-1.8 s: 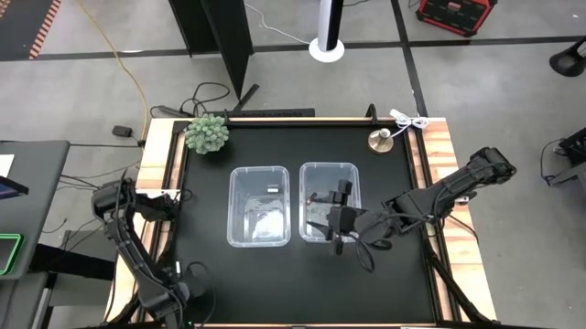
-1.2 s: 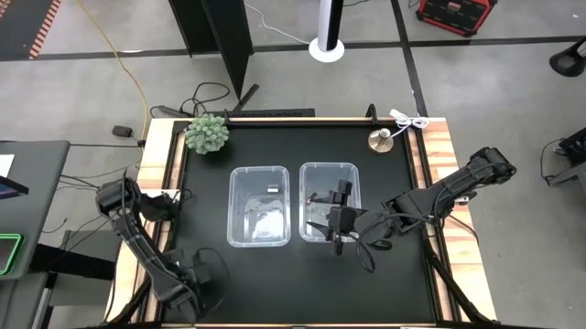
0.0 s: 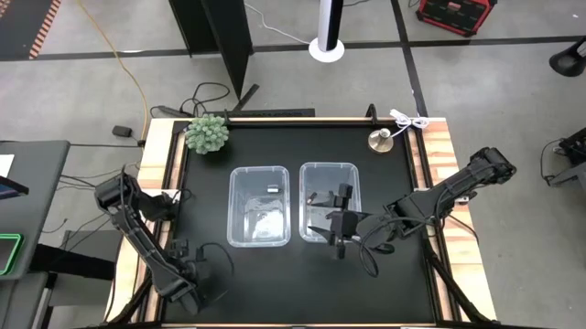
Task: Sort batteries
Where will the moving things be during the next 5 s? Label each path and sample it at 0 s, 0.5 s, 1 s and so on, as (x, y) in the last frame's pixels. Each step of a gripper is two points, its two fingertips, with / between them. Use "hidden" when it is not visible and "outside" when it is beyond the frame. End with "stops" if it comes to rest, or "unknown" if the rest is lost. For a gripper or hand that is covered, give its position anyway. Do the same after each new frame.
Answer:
left gripper: (180, 276)/(186, 256) (180, 276)/(186, 257) (179, 276)/(186, 257) (178, 275)/(185, 258) (178, 274)/(184, 258) (178, 273)/(184, 258) (179, 270)/(183, 261) (179, 269)/(183, 262) (191, 263)/(194, 257) (224, 233)/(225, 228) (239, 220)/(243, 211)

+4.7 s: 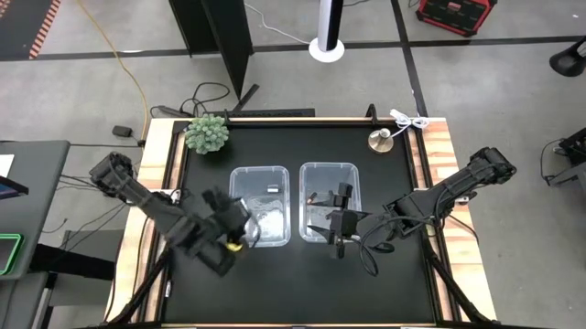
left gripper: (241, 217)/(243, 212) (238, 222)/(243, 210) (226, 241)/(231, 225) (199, 281)/(203, 266) (178, 284)/(179, 277) (169, 282)/(171, 279) (166, 285)/(168, 280) (169, 286)/(171, 281) (177, 287)/(179, 280) (184, 287)/(186, 275) (184, 289)/(188, 274)

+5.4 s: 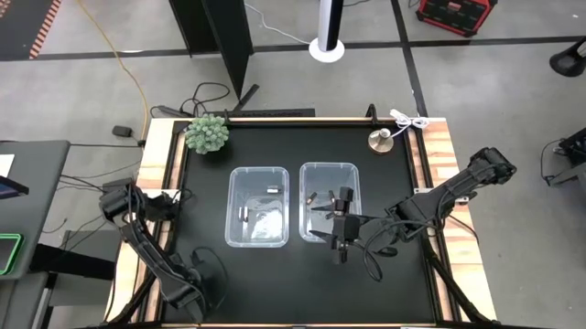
silver battery: hidden hidden hidden hidden hidden (248, 194) (257, 193) (262, 195) stops
left gripper: (183, 291)/(190, 272) (183, 286)/(189, 275) (184, 283)/(188, 277) (196, 276)/(199, 270) (224, 239)/(226, 233) (247, 197)/(249, 191) (253, 196)/(253, 188) (244, 202)/(238, 186) (227, 216)/(227, 213) (230, 216)/(230, 214) (225, 205)/(225, 203)
right gripper: (309, 230)/(310, 209) (309, 231)/(310, 209) (309, 231)/(310, 209) (309, 231)/(310, 209) (309, 231)/(310, 209) (309, 231)/(310, 209) (309, 234)/(311, 211) (318, 241)/(318, 221) (346, 229)/(346, 222) (363, 214)/(363, 212) (366, 216)/(366, 214)

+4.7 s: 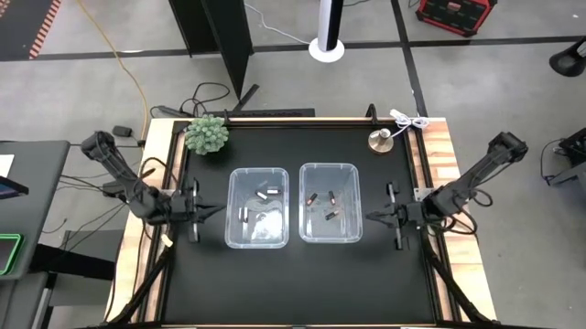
left gripper: (227, 207)/(227, 205) (223, 203)/(223, 201) (222, 204)/(222, 203) (222, 202)/(222, 200) (224, 199)/(224, 198) (225, 201)/(225, 199) (228, 199)/(228, 197) (231, 196)/(231, 194) (228, 193)/(228, 192) (228, 197)/(228, 195) (229, 200)/(229, 198)
right gripper: (364, 218)/(364, 216) (368, 215)/(368, 213) (366, 208)/(366, 207) (362, 201)/(362, 199) (360, 195)/(360, 194) (368, 195)/(368, 193) (367, 197)/(367, 195) (365, 199)/(365, 197) stops

